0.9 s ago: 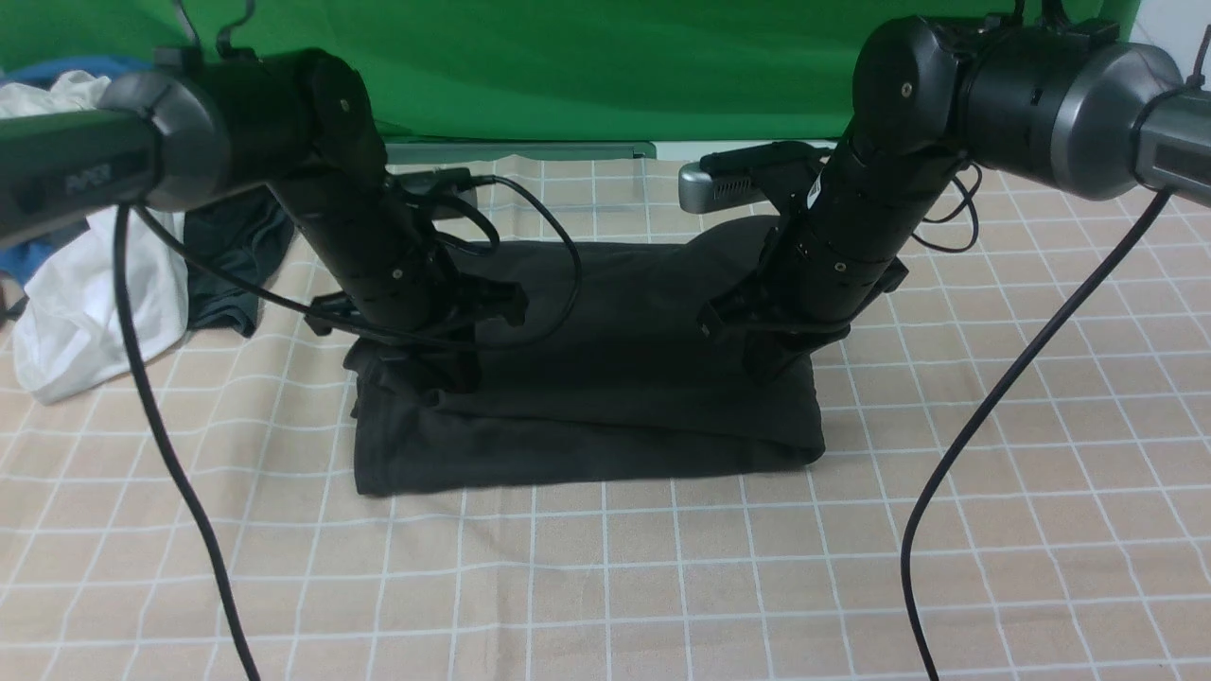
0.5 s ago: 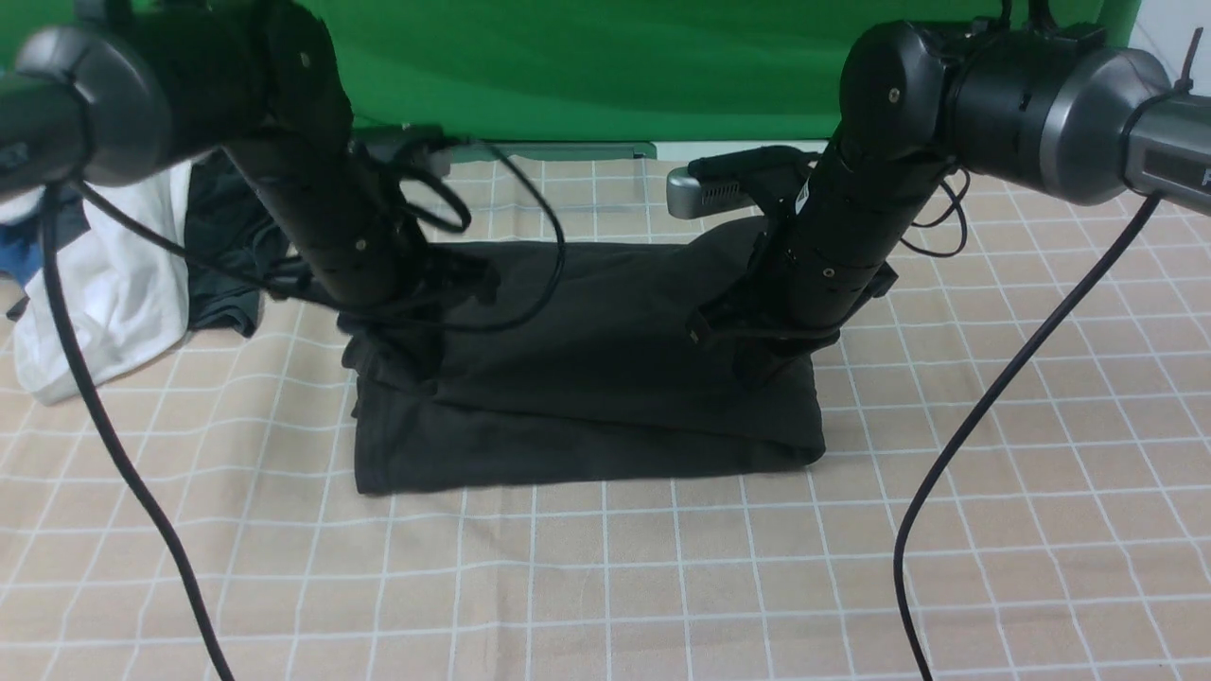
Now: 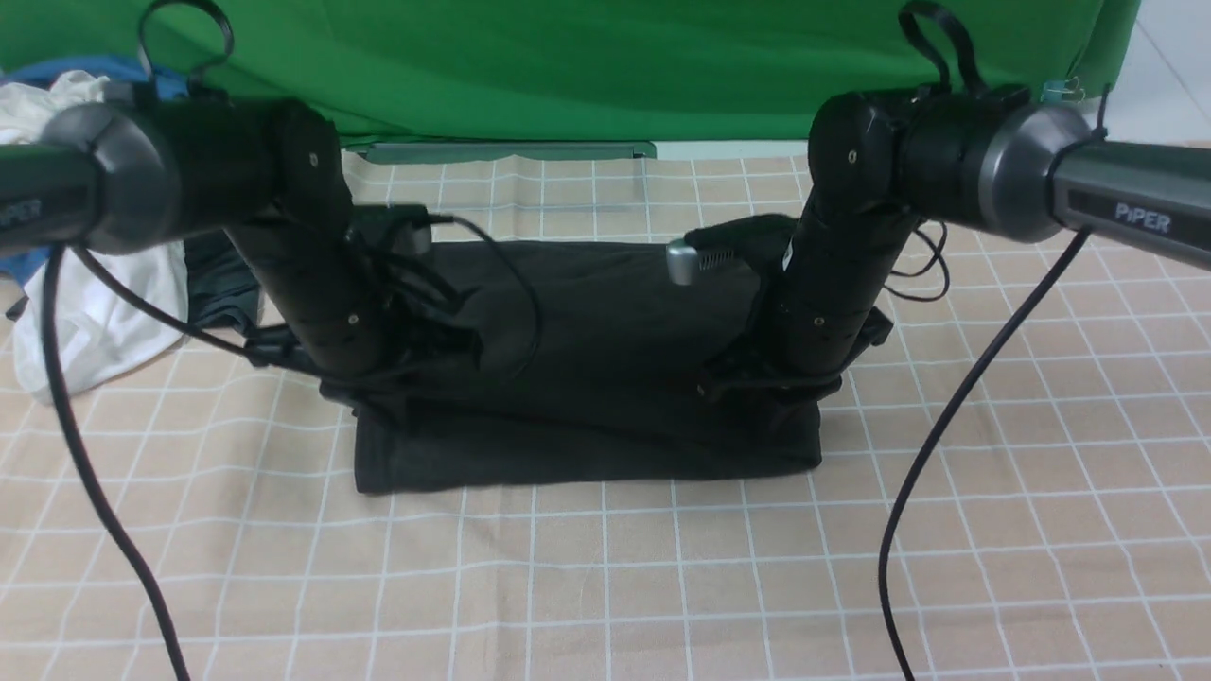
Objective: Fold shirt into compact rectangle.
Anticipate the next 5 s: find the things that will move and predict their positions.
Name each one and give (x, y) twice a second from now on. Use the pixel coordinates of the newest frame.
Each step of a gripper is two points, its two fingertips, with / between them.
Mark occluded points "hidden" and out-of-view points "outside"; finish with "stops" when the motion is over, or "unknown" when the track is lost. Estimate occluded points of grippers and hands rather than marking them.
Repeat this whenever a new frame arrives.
dark grey shirt: (590, 363) (590, 363) (609, 372) (628, 381) (644, 388) (654, 393) stops
robot's left gripper: (409, 417)/(411, 417) (405, 354)/(408, 354) (328, 418)/(331, 418) (276, 401)/(279, 401) (281, 407)/(284, 407) (237, 350)/(241, 350) (119, 246)/(123, 246) (60, 257)/(64, 257) outside/(0, 283) outside outside
robot's right gripper: (757, 431)/(761, 430) (849, 358)/(855, 356) (797, 437)/(845, 423) (802, 447)/(813, 443) (886, 463)/(917, 448) (1036, 173)/(1043, 170) outside outside outside outside outside

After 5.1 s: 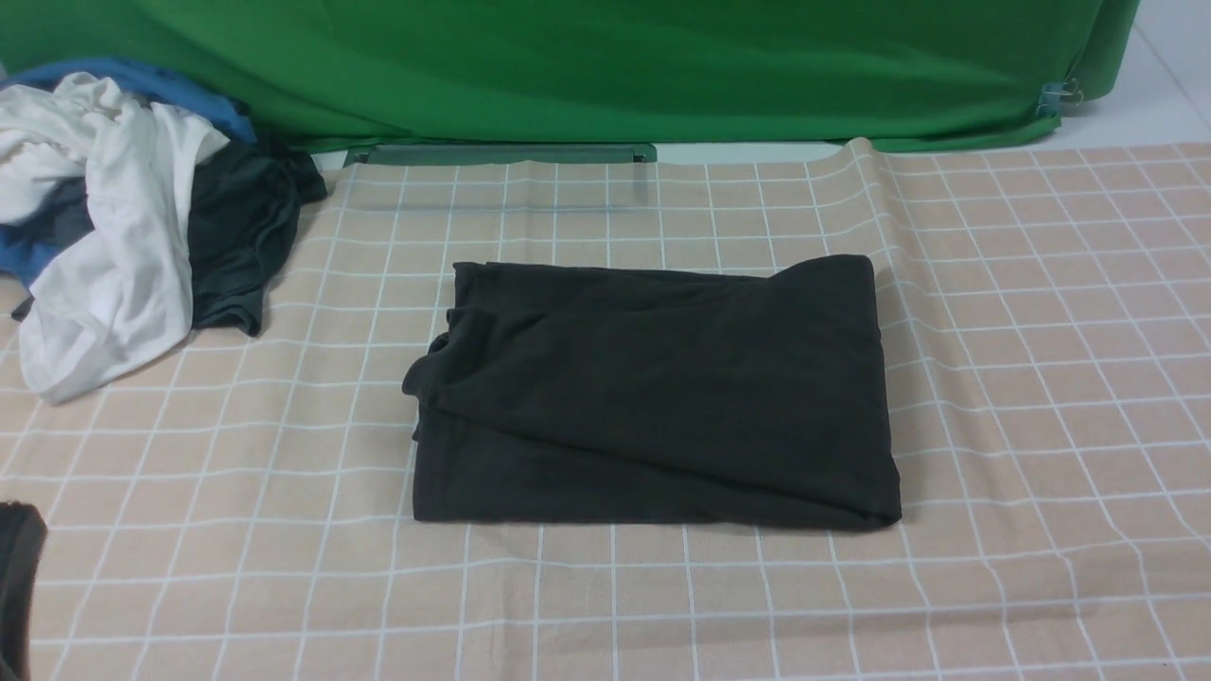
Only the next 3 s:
robot's left gripper: (6, 516)/(11, 517) (53, 569)/(58, 570) stops

